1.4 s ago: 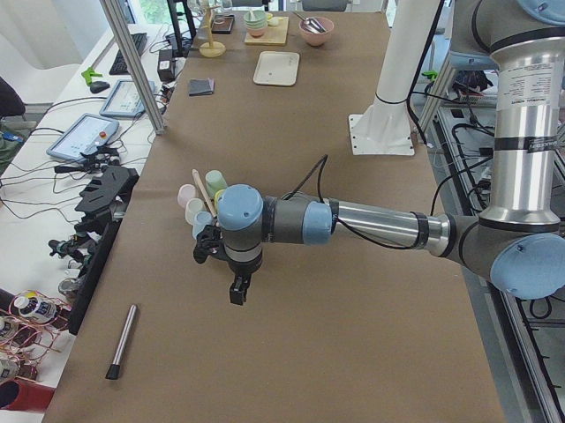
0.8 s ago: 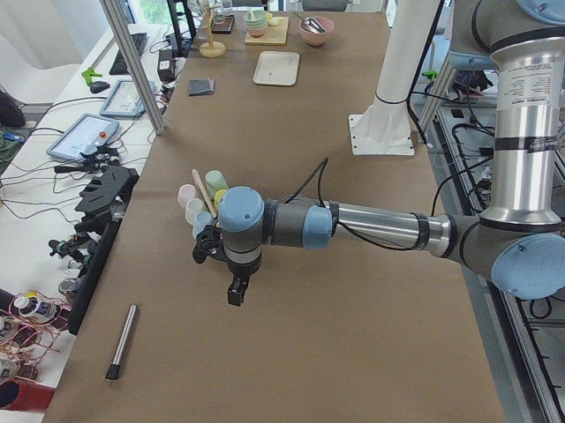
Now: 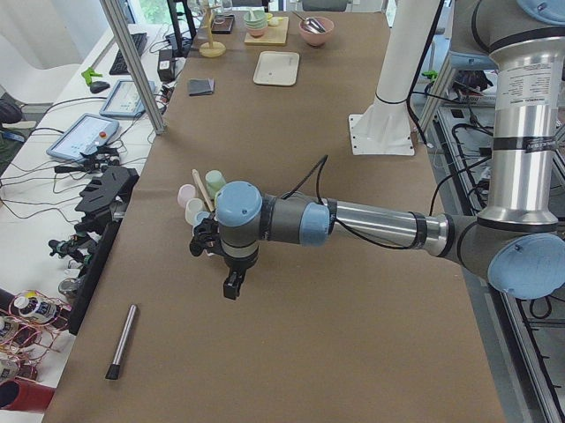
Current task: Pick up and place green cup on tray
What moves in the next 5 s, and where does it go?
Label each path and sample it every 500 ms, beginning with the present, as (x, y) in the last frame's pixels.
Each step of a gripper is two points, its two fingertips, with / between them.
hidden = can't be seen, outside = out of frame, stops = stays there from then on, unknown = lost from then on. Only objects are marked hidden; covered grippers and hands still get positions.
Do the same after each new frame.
robot's left gripper: (235, 293)/(248, 262) (234, 282)/(247, 253) (229, 261)/(245, 235) (224, 228)/(244, 206) (205, 190)/(229, 176) (200, 159)/(226, 156) (198, 145)/(222, 150) (199, 135)/(220, 150) (206, 138)/(223, 158) (211, 146)/(225, 166) (215, 154)/(225, 172)
robot's right gripper: (266, 12)/(268, 2) (267, 16)/(268, 7) (268, 31)/(269, 20) (271, 46)/(273, 37) (279, 48)/(281, 40) (280, 52)/(282, 45) (279, 53)/(280, 48) (278, 53)/(279, 51) (278, 53)/(278, 52) (275, 52)/(275, 52) (267, 49)/(267, 49)

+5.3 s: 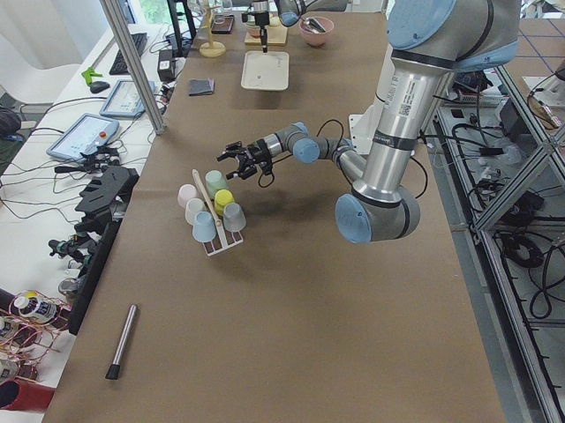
cream tray: (266, 71) (272, 90) (278, 109) (285, 126) (292, 132) stops
robot's left gripper: (217, 160)/(226, 177) (218, 166)/(227, 182) (218, 172)/(226, 187) (217, 172)/(225, 187) (215, 176)/(223, 192) (213, 176)/(221, 192) (212, 178)/(220, 193) (211, 182)/(217, 193) (211, 181)/(216, 192) (209, 178)/(214, 189) (209, 176)/(212, 187)
robot's right gripper: (265, 53)/(265, 53) (266, 72)/(266, 72) (274, 91)/(274, 91) (283, 105)/(283, 105) (289, 111)/(289, 111) (289, 110)/(289, 110) (280, 93)/(281, 89) (279, 58)/(279, 52) (286, 25)/(285, 19) (290, 11)/(289, 2) (291, 9)/(289, 1)

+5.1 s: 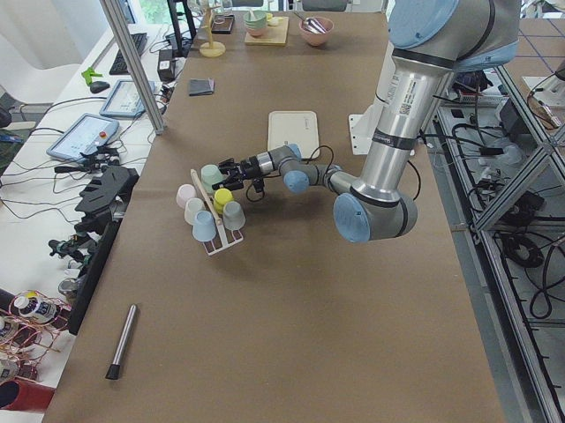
green cup: (212, 177) (213, 168) (215, 157) (217, 143) (225, 132) (236, 122) (248, 112) (262, 108) (277, 106) (281, 109) (284, 114)
robot's left gripper: (209, 176)/(212, 187) (210, 169)/(213, 180) (213, 154)/(215, 166) (214, 141)/(216, 154) (220, 121)/(220, 136) (228, 106)/(229, 124) (245, 102)/(250, 118) (264, 96)/(275, 106) (273, 102)/(287, 104) (275, 107)/(288, 106) (279, 111)/(293, 109)

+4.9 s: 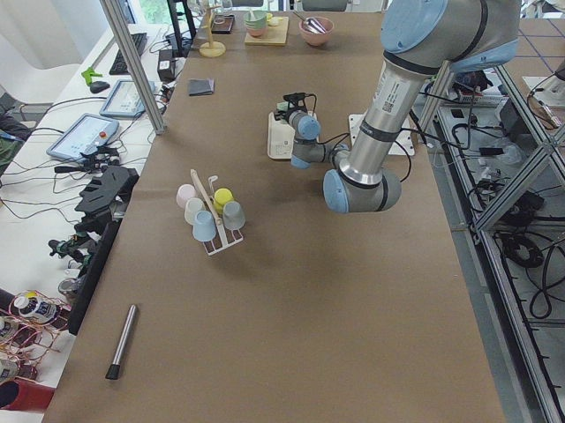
green cup: (283, 113) (286, 118) (288, 123) (290, 128) (290, 129) (290, 129) (290, 129) hidden hidden hidden hidden
robot's left gripper: (279, 111)/(292, 109) (282, 116)/(295, 114) (284, 118)/(297, 116) (281, 124)/(300, 121) (280, 125)/(299, 122) (279, 109)/(298, 106) (255, 113)/(274, 110) (225, 123)/(243, 121) (202, 129)/(221, 125) (190, 167)/(208, 152) (210, 214)/(224, 189)

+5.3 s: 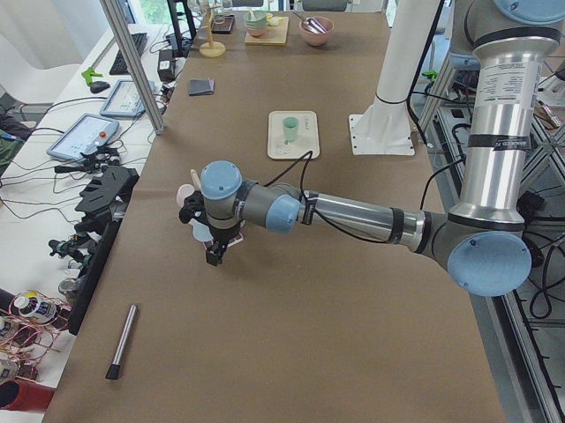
robot's left gripper: (219, 261)/(235, 235) (251, 322)/(263, 291) (260, 319)/(267, 286) (255, 312)/(261, 280) (248, 308)/(256, 276) stops

